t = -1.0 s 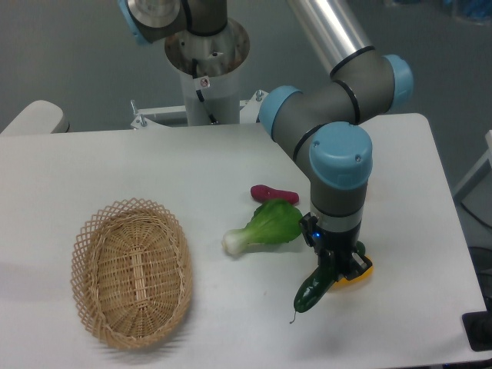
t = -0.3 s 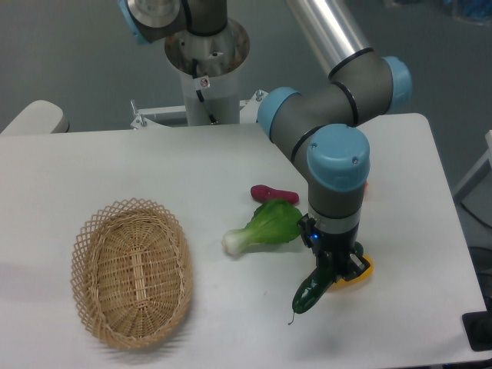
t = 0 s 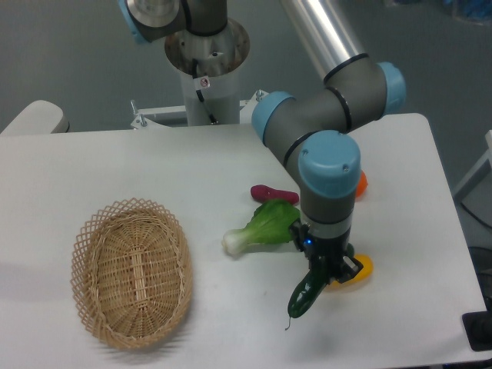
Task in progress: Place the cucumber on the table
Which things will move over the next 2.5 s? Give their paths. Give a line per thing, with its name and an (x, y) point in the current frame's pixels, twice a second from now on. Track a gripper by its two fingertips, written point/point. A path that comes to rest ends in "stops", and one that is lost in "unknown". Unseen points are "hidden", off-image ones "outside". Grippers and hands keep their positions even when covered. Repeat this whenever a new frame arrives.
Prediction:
dark green cucumber: (321, 281) (289, 300) (270, 303) (267, 300) (264, 297) (263, 296)
gripper: (328, 273)/(323, 269) (295, 291)/(289, 288) (277, 295)/(268, 292) (270, 288)/(261, 284) (271, 287)/(262, 282) (292, 299)/(254, 280)

